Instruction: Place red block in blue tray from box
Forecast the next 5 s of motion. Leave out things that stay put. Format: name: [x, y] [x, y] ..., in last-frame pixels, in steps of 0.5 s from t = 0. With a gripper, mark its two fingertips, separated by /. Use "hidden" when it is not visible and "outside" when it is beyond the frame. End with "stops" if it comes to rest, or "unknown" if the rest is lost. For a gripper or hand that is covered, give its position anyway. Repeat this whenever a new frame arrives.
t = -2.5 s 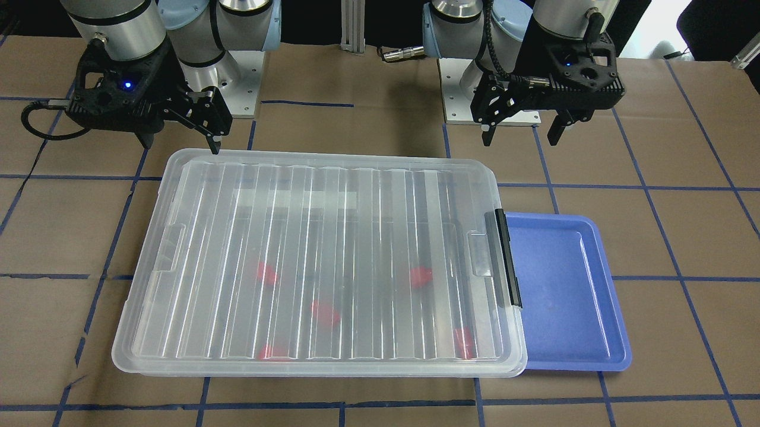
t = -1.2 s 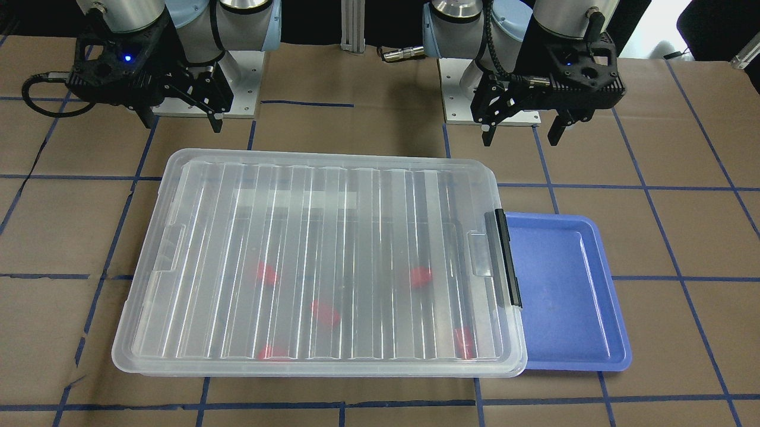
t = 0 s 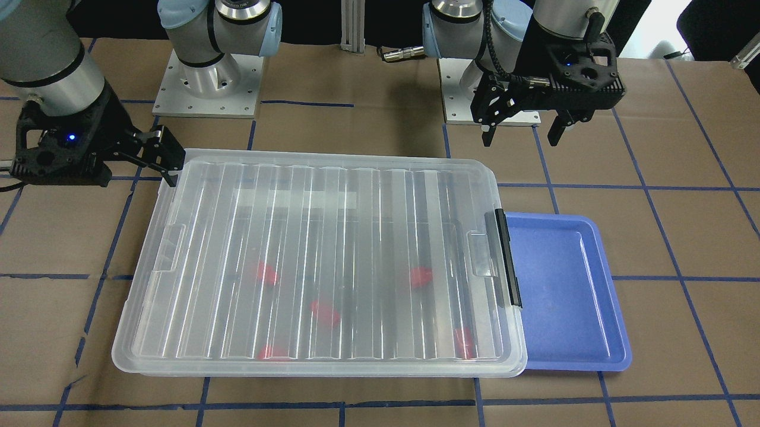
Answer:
clear ribbed plastic lid: [323, 259] [322, 259] [321, 259] [321, 259] [297, 258] [273, 257] [247, 256] [219, 255] [198, 254] stops
robot's left gripper: [548, 142]/[488, 142] [548, 142]/[488, 142] [548, 142]/[488, 142] [548, 142]/[488, 142] [548, 142]/[488, 142] [546, 144]/[486, 141] [534, 162]/[478, 140] [501, 196]/[471, 157] [457, 237]/[448, 195] [426, 273]/[423, 233] [417, 291]/[414, 254]
robot's right gripper: [174, 180]/[112, 180] [162, 217]/[105, 215] [166, 228]/[114, 225] [161, 227]/[108, 225] [141, 227]/[88, 225] [116, 226]/[62, 223] [94, 223]/[39, 222] [65, 220]/[10, 217] [35, 216]/outside [11, 211]/outside outside

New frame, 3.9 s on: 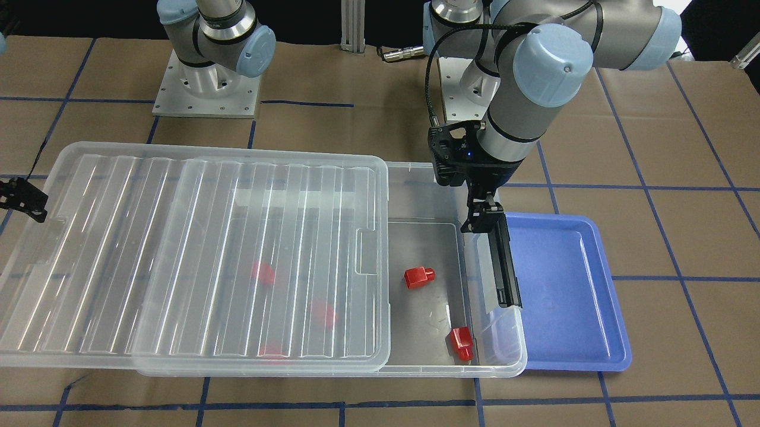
red block: [419, 278] [419, 278] [419, 278] [420, 276] [424, 272] [454, 231] [498, 238] [543, 248] [558, 257] [551, 267] [546, 274]
robot's left gripper: [467, 227]/[455, 185] [432, 263]/[428, 223] [418, 289]/[415, 251] [416, 292]/[414, 262] [423, 278]/[422, 263] [454, 242]/[451, 225] [540, 232]/[535, 215] [570, 248]/[566, 232] [550, 275]/[547, 260] [547, 284]/[542, 258] [553, 251]/[539, 208]
robot's right gripper: [42, 217]/outside [16, 213]/outside outside [5, 180]/outside [80, 151]/[20, 139] [176, 140]/[116, 128] [206, 136]/[145, 127] [190, 151]/[127, 147] [102, 160]/[37, 153] [6, 164]/outside outside

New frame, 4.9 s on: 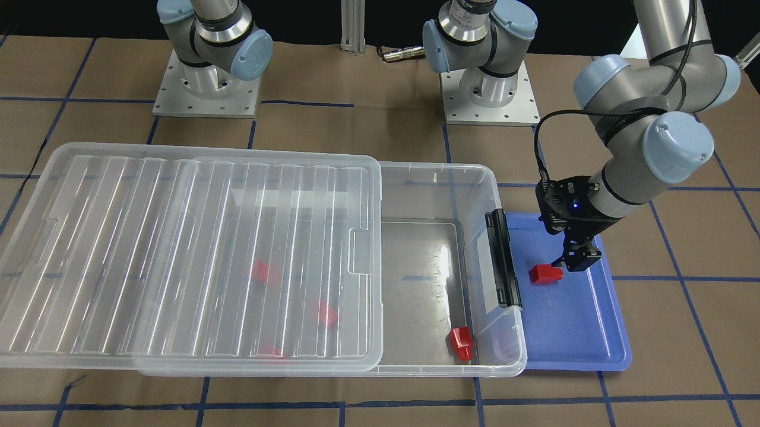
clear ribbed plastic lid: [192, 254] [192, 254] [192, 254] [192, 254] [219, 254] [247, 255] [275, 255] [305, 256] [317, 258] stops
robot's left gripper: [554, 264]/[542, 222] [547, 194]/[523, 149] [562, 151]/[512, 119] [570, 138]/[510, 131] [553, 121]/[499, 123] stops
robot's right gripper: outside outside outside [18, 217]/outside [39, 221]/outside [74, 217]/[22, 210] [108, 216]/[57, 209] [137, 219]/[88, 213] [148, 221]/[100, 215] [118, 218]/[63, 211] [140, 182]/[76, 171]

